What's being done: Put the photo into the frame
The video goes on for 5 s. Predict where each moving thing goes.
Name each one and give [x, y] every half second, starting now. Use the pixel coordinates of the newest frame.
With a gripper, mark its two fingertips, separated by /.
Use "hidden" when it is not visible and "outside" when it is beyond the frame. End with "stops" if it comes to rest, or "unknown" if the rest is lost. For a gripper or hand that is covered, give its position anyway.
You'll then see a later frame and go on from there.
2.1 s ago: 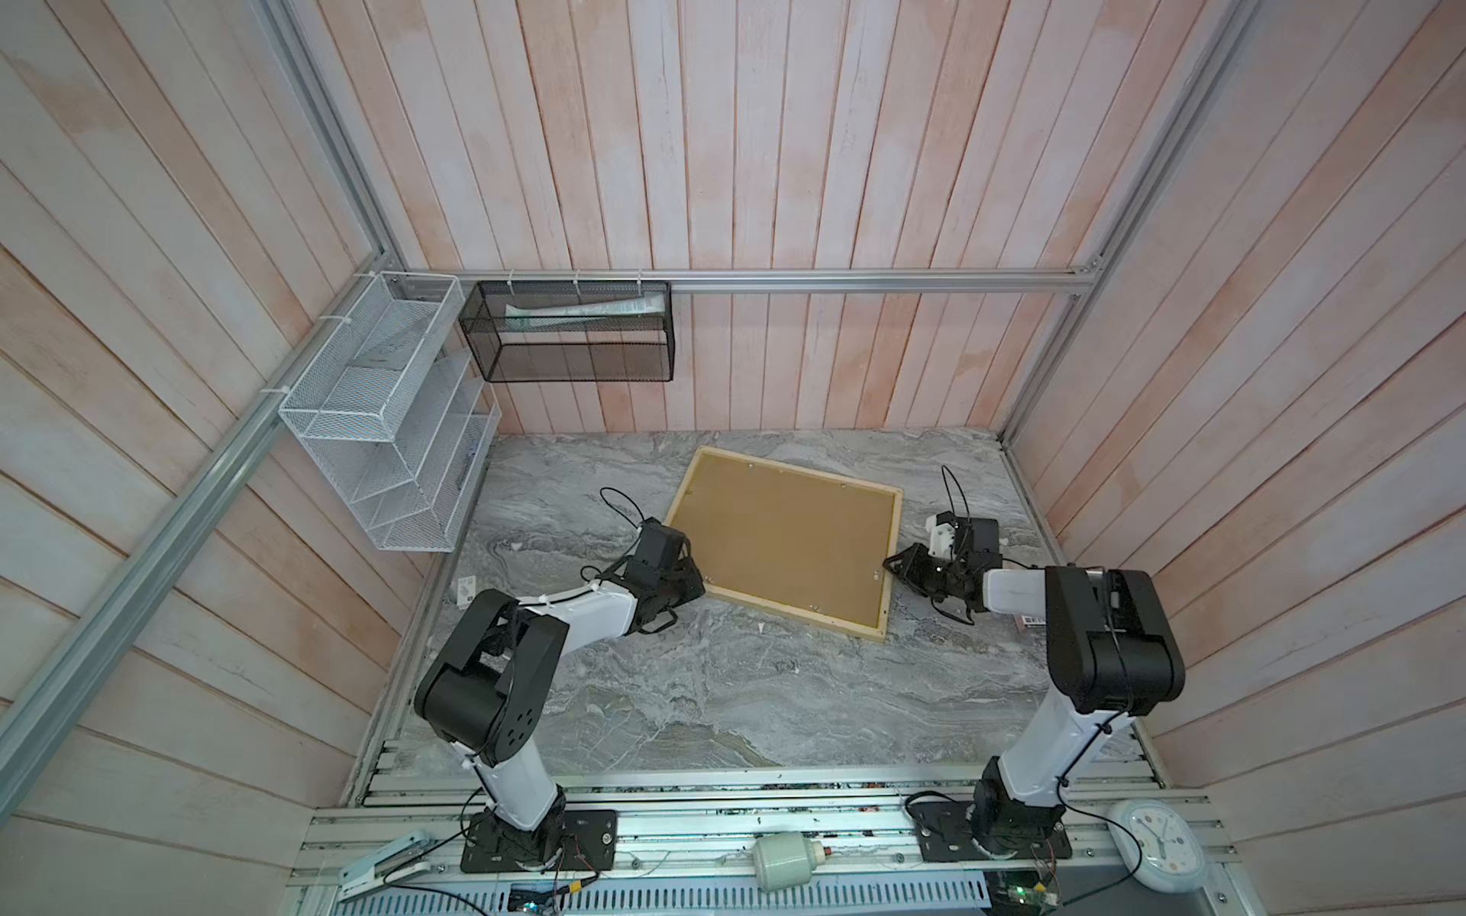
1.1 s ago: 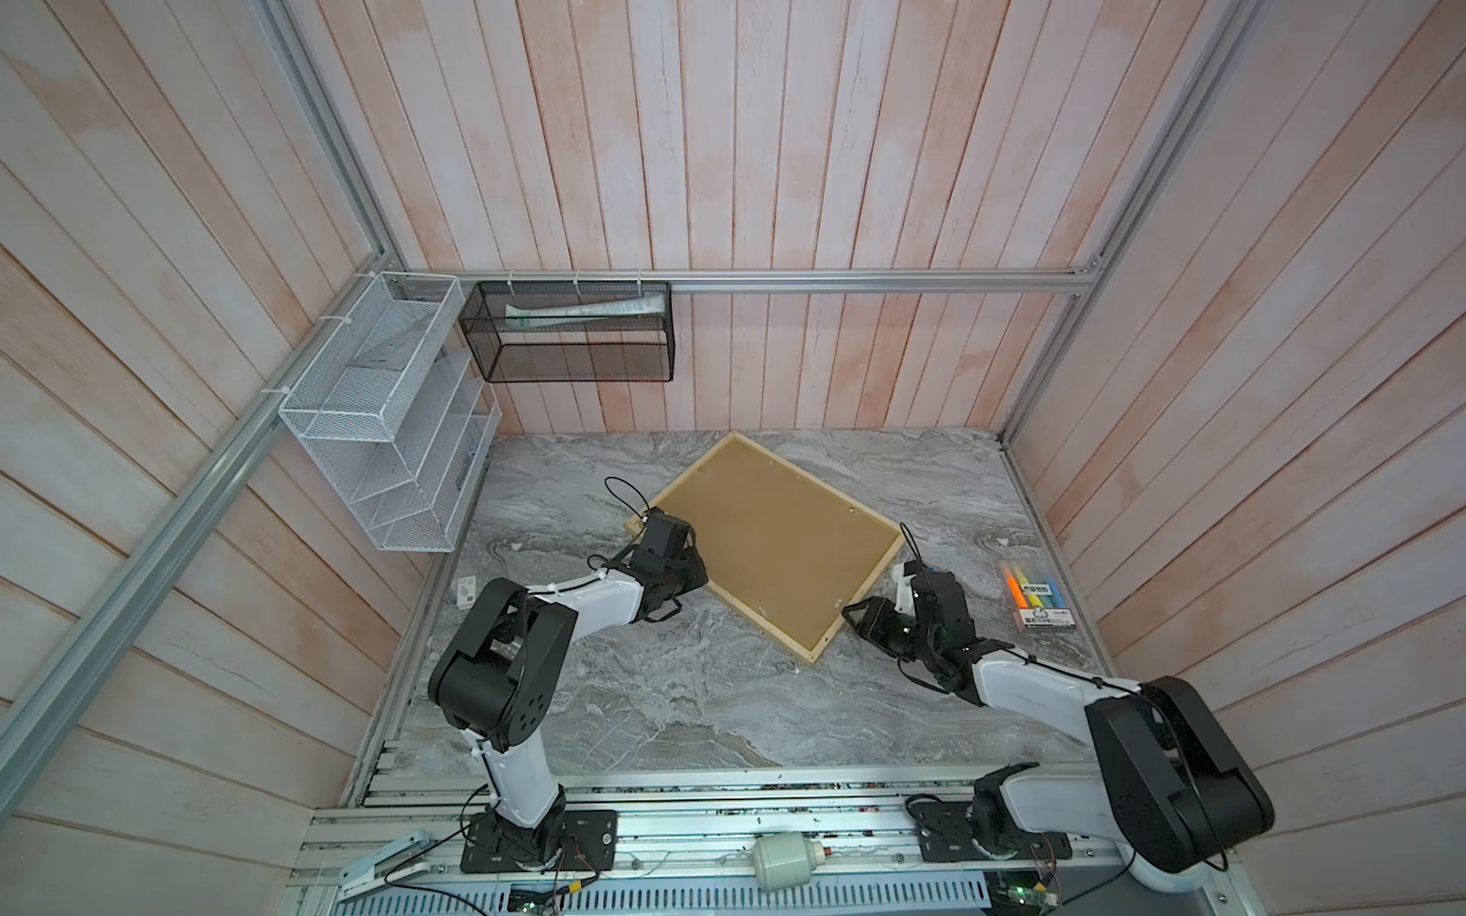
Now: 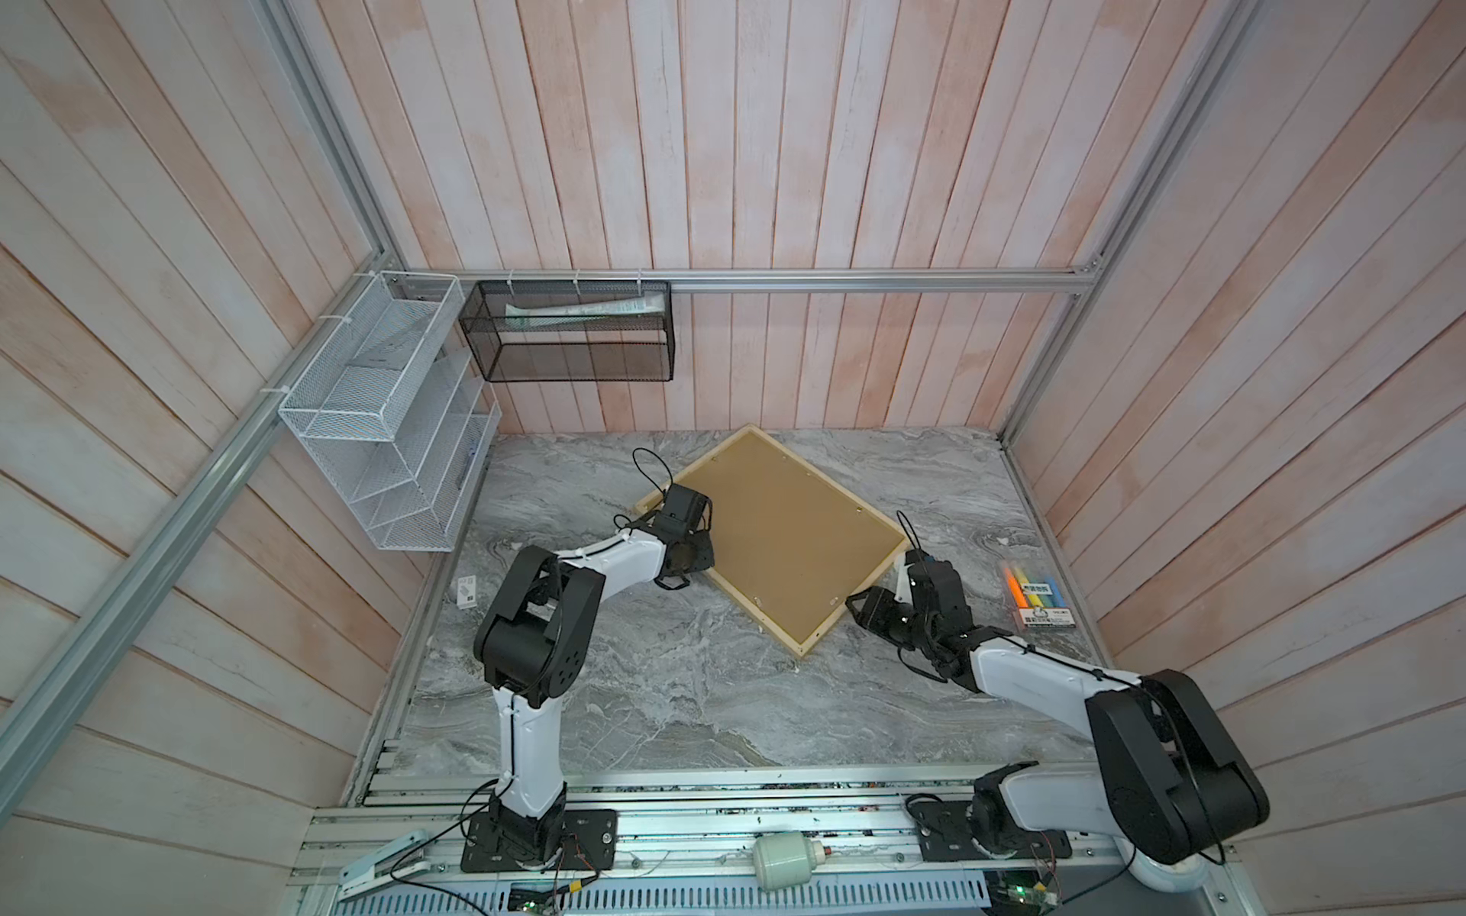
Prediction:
wooden picture frame with brown backing: [774, 534] [782, 530] [783, 529] [779, 529] [782, 537] [789, 547] [798, 557] stops
robot's right gripper: [849, 600]/[867, 610] [843, 595]/[860, 605] [839, 597]/[856, 607] [830, 596]/[847, 605] [823, 597]/[839, 605] [821, 574]/[837, 581] [792, 540]/[806, 547] [736, 520]/[749, 528] [728, 514]/[741, 524] [720, 502]/[732, 514] [712, 499]/[724, 512]

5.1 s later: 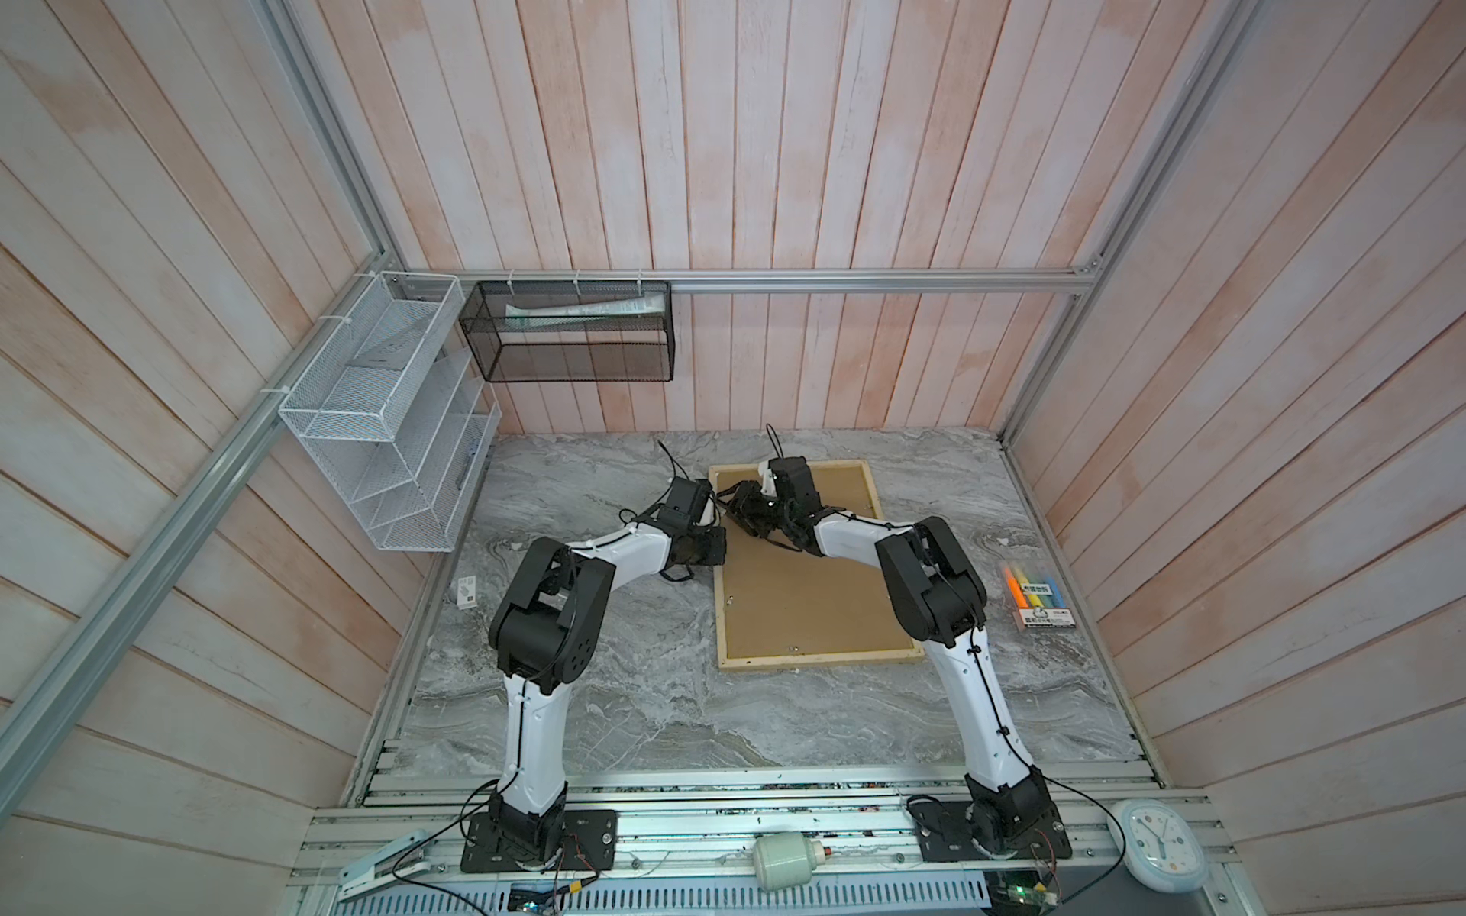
robot's left gripper: [715, 551]/[722, 551] [715, 551]/[722, 551] [715, 551]/[722, 551] [715, 551]/[722, 551] [715, 551]/[721, 551] [715, 551]/[721, 551] [715, 551]/[721, 551] [714, 551]/[721, 551] [712, 549]/[718, 549] [697, 542]/[703, 541] [682, 585]/[694, 584]
robot's right gripper: [712, 499]/[724, 512] [712, 496]/[722, 511] [713, 493]/[721, 510] [715, 498]/[726, 512] [723, 476]/[734, 485] [708, 494]/[719, 501] [704, 498]/[716, 504] [709, 497]/[720, 504] [803, 467]/[814, 476] [836, 515]/[849, 526] [786, 551]/[800, 560]

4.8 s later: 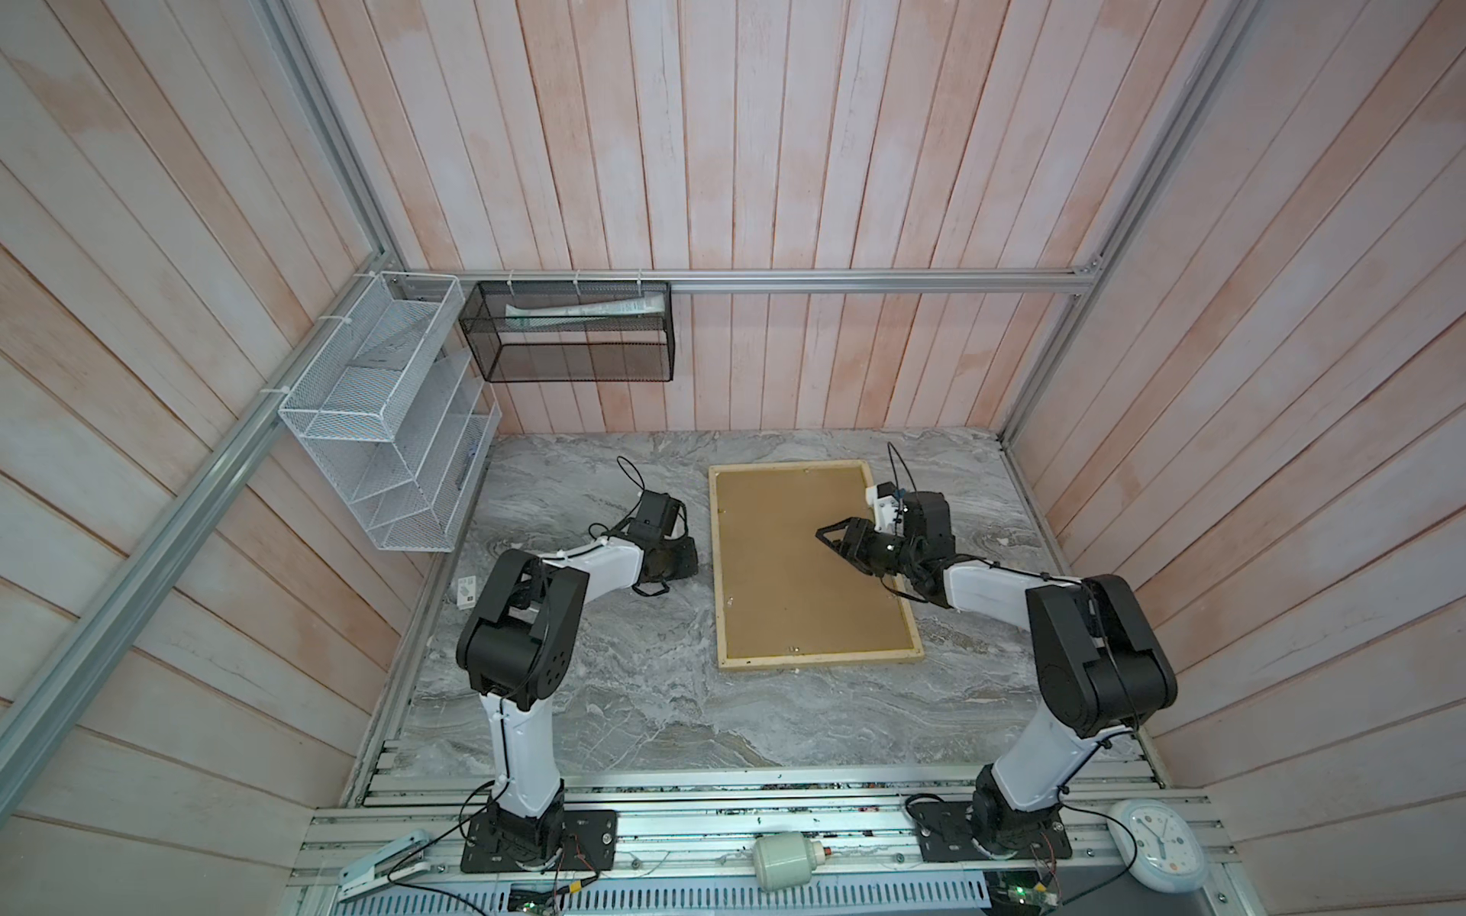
robot's left gripper: [682, 565]/[692, 563] [689, 614]/[702, 613] [705, 614]/[718, 614] [716, 624]/[727, 624] [718, 621]/[726, 621] [717, 619]/[724, 619] [715, 616]/[722, 616] [711, 610]/[718, 611] [711, 588]/[721, 589] [698, 583]/[714, 582] [712, 624]/[729, 620]
robot's right gripper: [818, 533]/[831, 544] [753, 576]/[767, 584] [726, 599]/[740, 607] [720, 598]/[732, 608] [720, 591]/[732, 603] [716, 585]/[726, 599] [715, 578]/[724, 594] [713, 575]/[724, 588] [791, 508]/[808, 517] [879, 554]/[907, 569] [882, 576]/[909, 588]

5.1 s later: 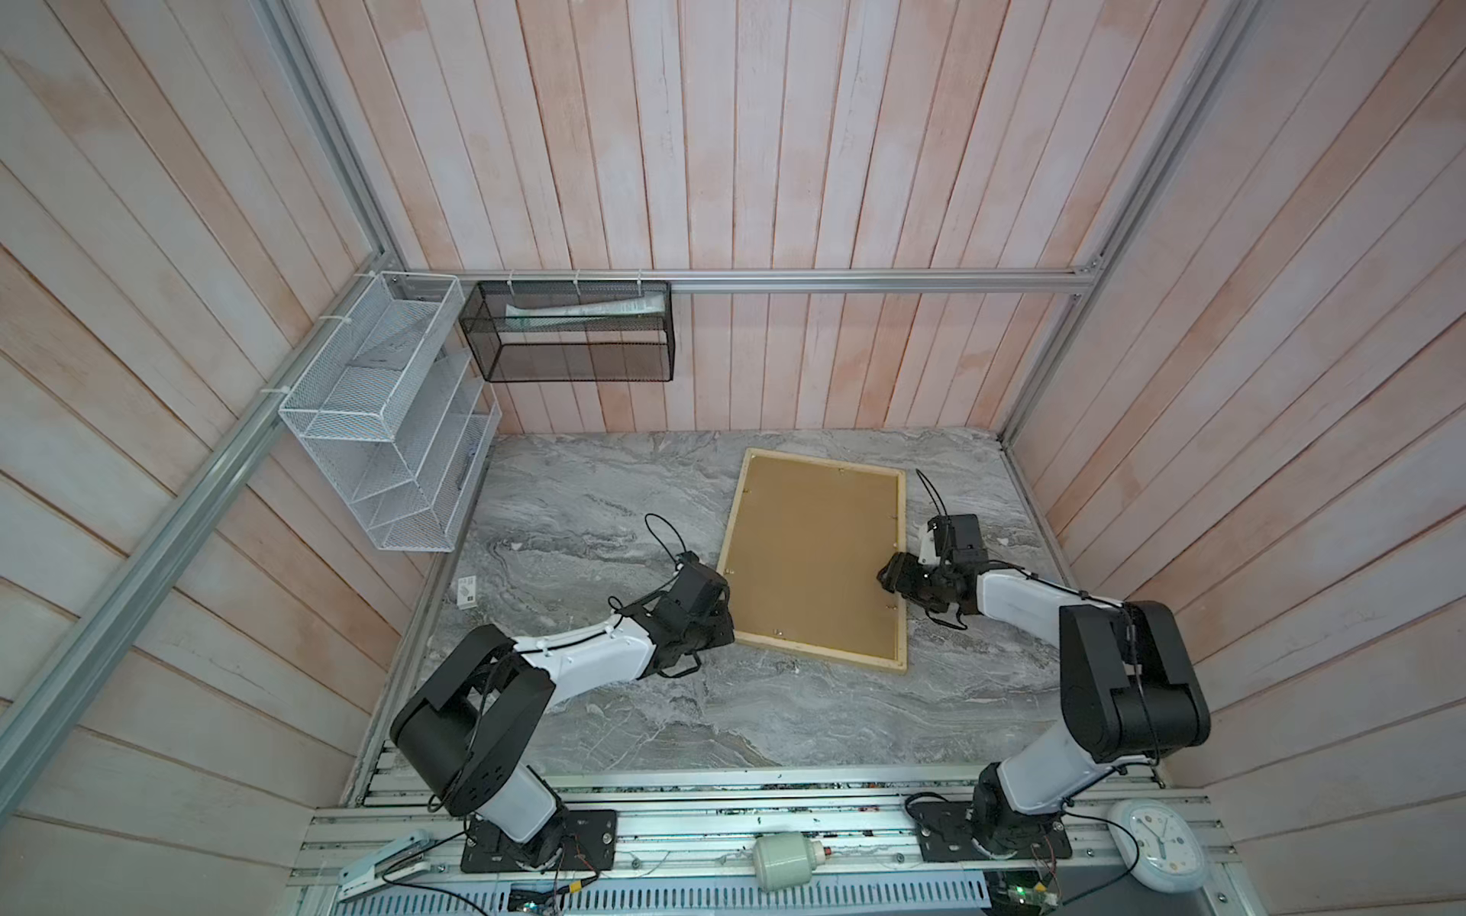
wooden picture frame with brown backing: [813, 554] [806, 552] [793, 556] [787, 558] [783, 557] [784, 549] [787, 537] stops
robot's left gripper: [712, 625]/[729, 621] [711, 626]/[728, 621] [701, 627]/[719, 622] [693, 631]/[712, 626] [688, 642]/[709, 636] [686, 616]/[706, 609] [681, 592]/[700, 587] [702, 589]/[722, 586] [707, 585]/[727, 582] [707, 586]/[727, 582] [702, 599]/[723, 595]
robot's right gripper: [881, 576]/[906, 588] [880, 579]/[895, 588] [870, 594]/[876, 602] [862, 608]/[869, 619] [852, 601]/[863, 617] [844, 606]/[855, 620] [834, 595]/[846, 607] [829, 589]/[841, 600] [826, 586]/[840, 596] [788, 579]/[802, 583] [777, 600]/[789, 603]

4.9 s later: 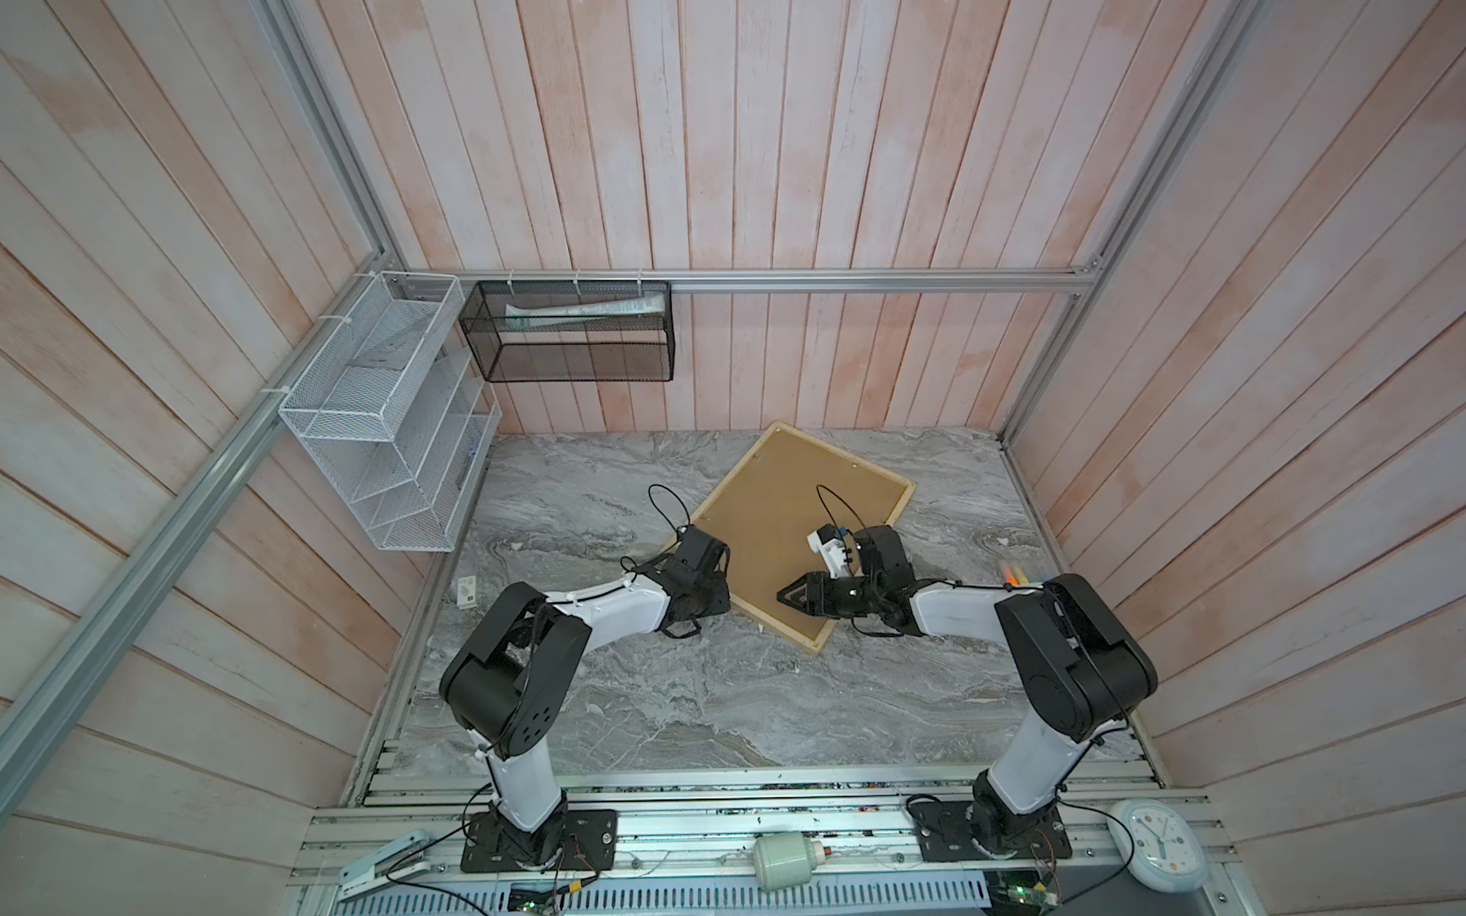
robot's left gripper: [702, 599]/[722, 595] [709, 589]/[730, 584] [694, 574]/[714, 569] [679, 567]/[697, 562] [679, 563]/[686, 561] [664, 583]/[681, 578] [688, 587]/[707, 582] [692, 569]/[701, 567] [671, 547]/[686, 546] [695, 585]/[713, 582] [705, 560]/[711, 560]
robot's right gripper: [778, 597]/[791, 599] [771, 621]/[782, 622] [735, 620]/[744, 621] [712, 596]/[720, 597] [727, 600]/[735, 602] [731, 601]/[739, 603] [745, 583]/[755, 585] [757, 582]/[767, 585] [767, 575]/[776, 578] stops

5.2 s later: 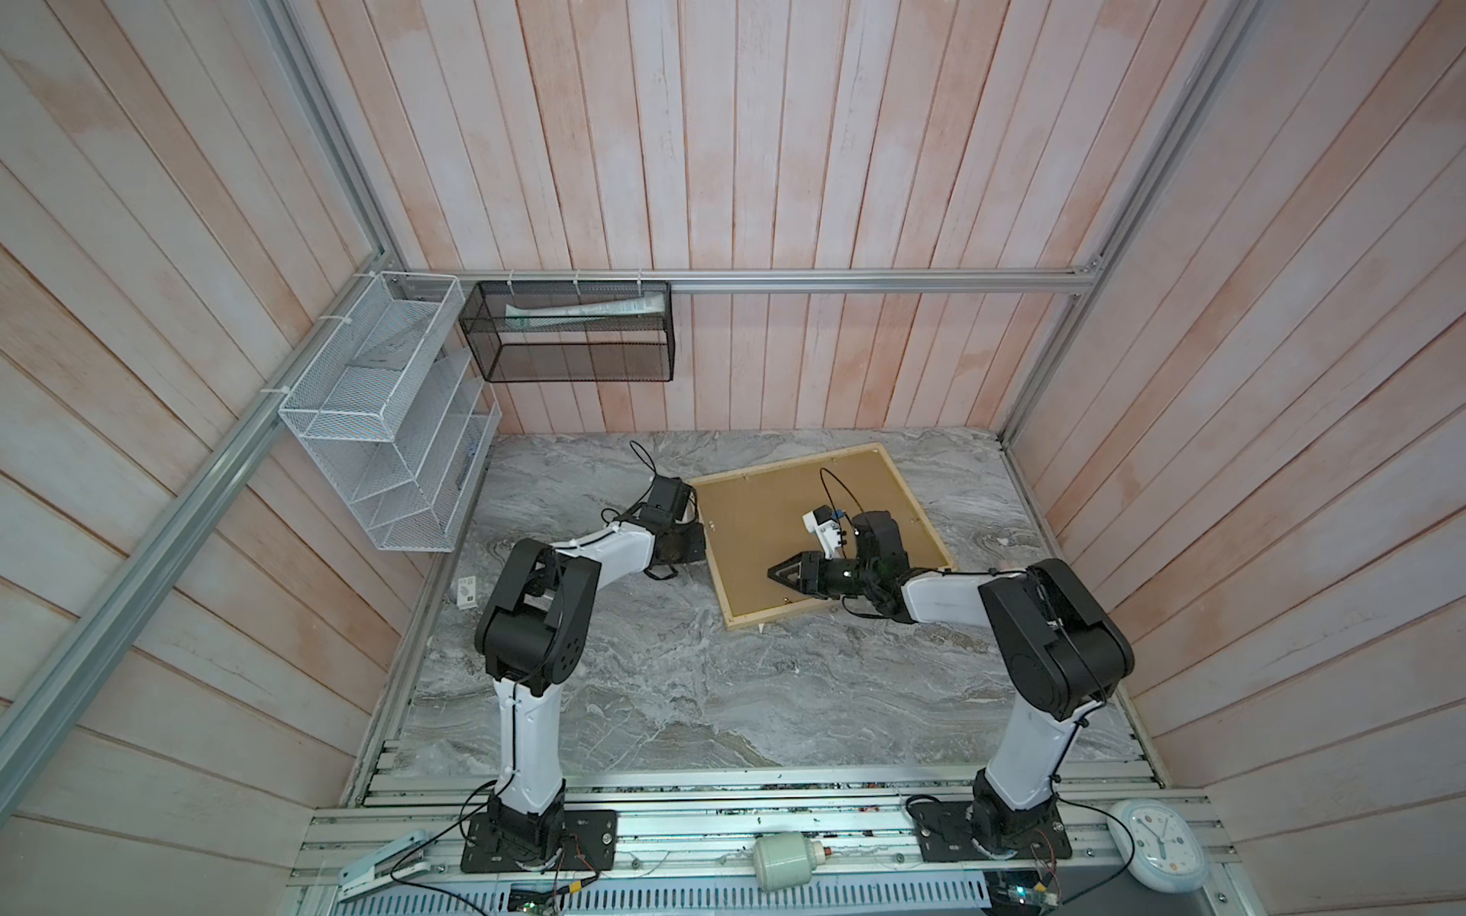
wooden picture frame with brown backing: [813, 529] [813, 529] [814, 530] [817, 540] [812, 560] stops
robot's left gripper: [690, 547]/[694, 547] [687, 566]/[703, 565] [704, 572]/[721, 572] [707, 566]/[715, 566] [690, 571]/[697, 572] stops
robot's right gripper: [769, 572]/[779, 576] [771, 572]/[781, 576] [771, 573]/[781, 577] [772, 578]/[782, 582] [771, 573]/[781, 578] [766, 560]/[776, 565] [737, 530]/[747, 537] [697, 529]/[708, 537] [694, 522]/[704, 533] stops

